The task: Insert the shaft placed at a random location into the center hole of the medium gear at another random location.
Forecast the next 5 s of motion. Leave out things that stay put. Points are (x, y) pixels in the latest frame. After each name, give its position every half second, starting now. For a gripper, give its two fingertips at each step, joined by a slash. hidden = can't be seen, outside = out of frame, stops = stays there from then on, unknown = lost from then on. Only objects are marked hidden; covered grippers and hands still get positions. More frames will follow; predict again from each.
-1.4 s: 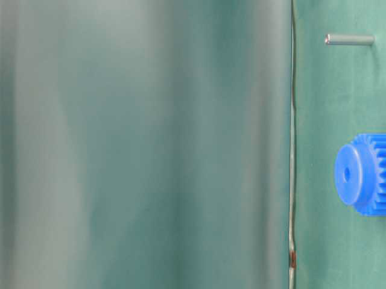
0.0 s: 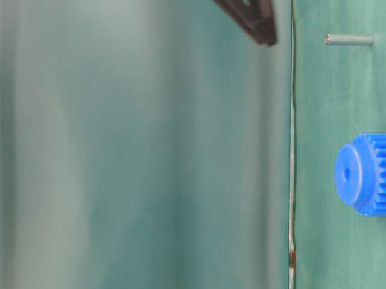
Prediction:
silver metal shaft: (350, 40) (350, 40) (350, 40) (349, 41) (315, 49) (302, 51) (298, 95) (299, 157) (306, 170) (316, 176) (336, 174)
black robot gripper: (272, 43)/(264, 41) (301, 44)/(294, 41) (329, 45)/(325, 41) (333, 46)/(330, 42) (299, 54)/(296, 50) (286, 57)/(283, 53) (281, 101)/(278, 97) (280, 163)/(278, 158) (287, 176)/(284, 171) (298, 183)/(296, 178) (318, 181)/(316, 176)

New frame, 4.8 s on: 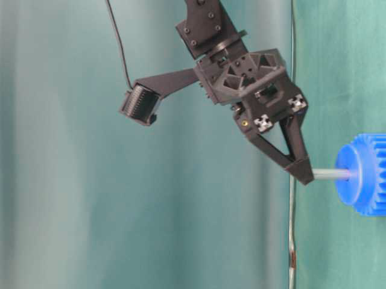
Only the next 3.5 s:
silver metal shaft: (326, 174) (349, 174) (362, 173) stops
black robot gripper: (308, 181)/(306, 176) (330, 181)/(328, 176) (342, 180)/(340, 175) (344, 181)/(339, 174) (348, 187)/(333, 171) (324, 190)/(307, 173) (267, 189)/(251, 169) (249, 147)/(235, 131)

